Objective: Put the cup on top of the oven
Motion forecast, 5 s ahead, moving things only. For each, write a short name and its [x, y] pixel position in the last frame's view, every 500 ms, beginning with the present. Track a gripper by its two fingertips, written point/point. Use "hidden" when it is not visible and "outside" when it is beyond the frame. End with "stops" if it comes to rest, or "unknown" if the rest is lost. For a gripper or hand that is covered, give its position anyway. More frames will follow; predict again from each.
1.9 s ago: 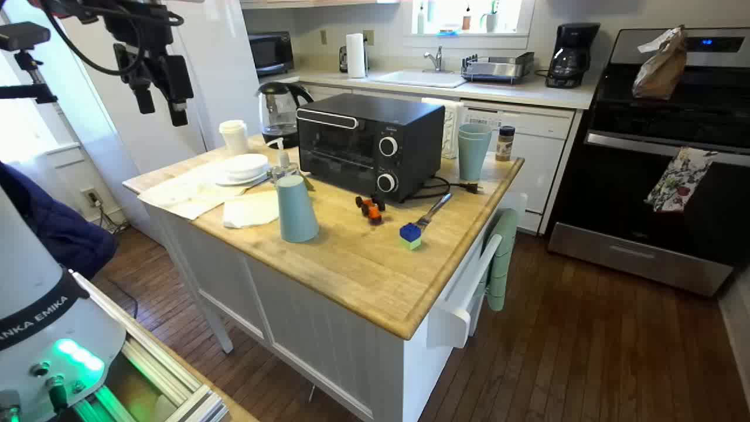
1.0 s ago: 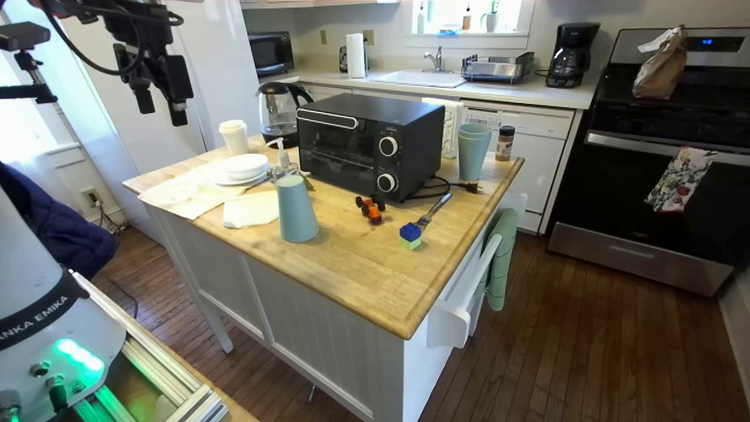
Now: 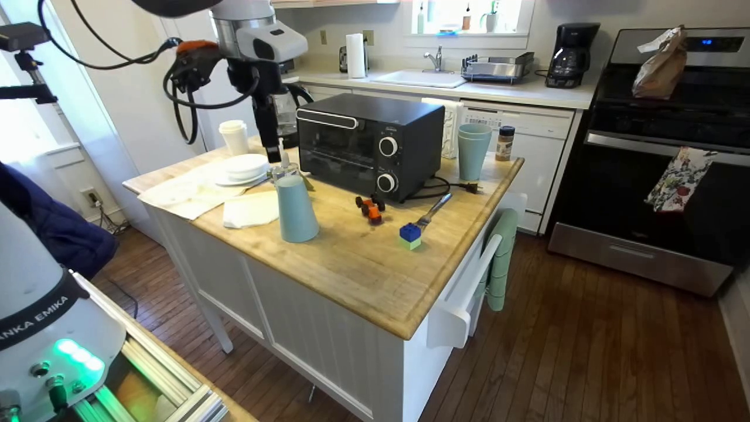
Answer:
light blue plastic cup: [296, 210] [296, 210] [296, 210] [296, 210] [296, 210] [296, 210] [296, 210] [293, 210] [304, 206] [324, 198] [331, 200]
gripper: [276, 160]/[272, 139] [296, 177]/[301, 153] [299, 183]/[306, 158] [293, 212]/[312, 190] [292, 208]/[316, 189] [282, 205]/[309, 189] [278, 209]/[305, 195] [279, 207]/[300, 197] [287, 204]/[309, 195] [308, 185]/[333, 178] [322, 199]/[345, 188]

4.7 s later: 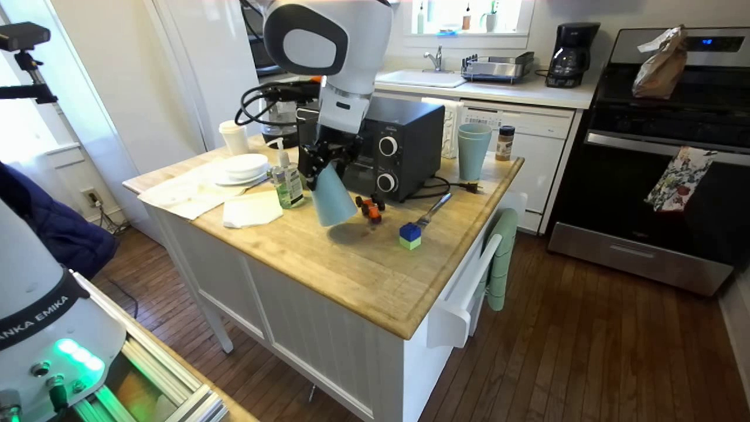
light blue plastic cup: [332, 195] [331, 203] [331, 211] [334, 217] [335, 222] [331, 229] [330, 231] [332, 229] [336, 223] stops
gripper: [312, 188]/[337, 180] [323, 203]/[346, 191] [309, 211]/[331, 197] [315, 217]/[332, 200] [315, 221]/[331, 205] [311, 230]/[328, 214] [310, 233]/[328, 216] [313, 226]/[336, 205] [333, 216]/[356, 194] [337, 215]/[367, 195] [333, 219]/[365, 201]

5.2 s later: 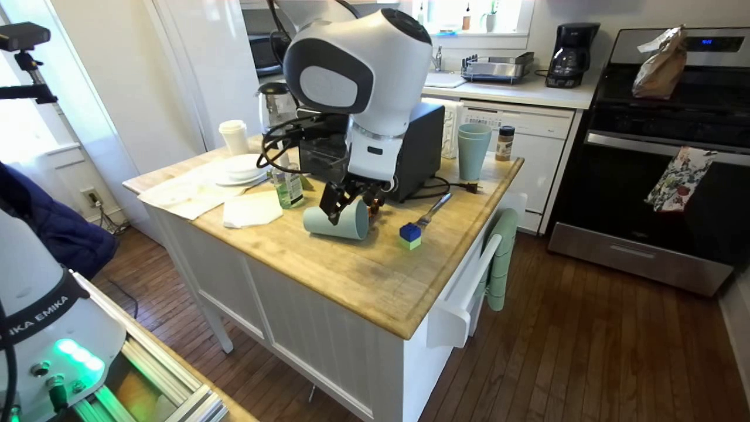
light blue plastic cup: [337, 219] [337, 220] [342, 213] [345, 205] [339, 190] [339, 171] [339, 152] [339, 129] [340, 94] [347, 90] [354, 80]
gripper: [334, 222]/[366, 206] [333, 229]/[364, 216] [333, 224]/[351, 219] [339, 213]/[341, 212] [334, 199]/[336, 198] [344, 174]/[346, 173] [338, 154]/[339, 153] [346, 126]/[347, 125] [350, 85]/[350, 84] [354, 85]/[354, 84] [366, 63]/[366, 62]

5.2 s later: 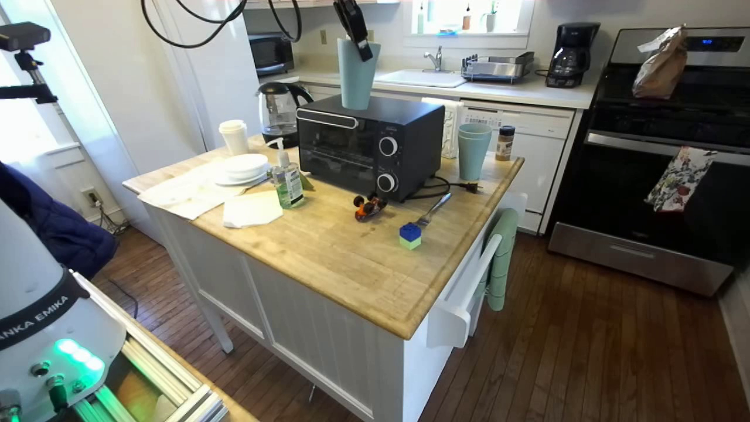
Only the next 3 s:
gripper: [369, 58]/[368, 57] [372, 58]/[371, 58] [376, 68]/[375, 68] [378, 69]/[376, 68] [383, 64]/[374, 59] [386, 31]/[368, 22] outside

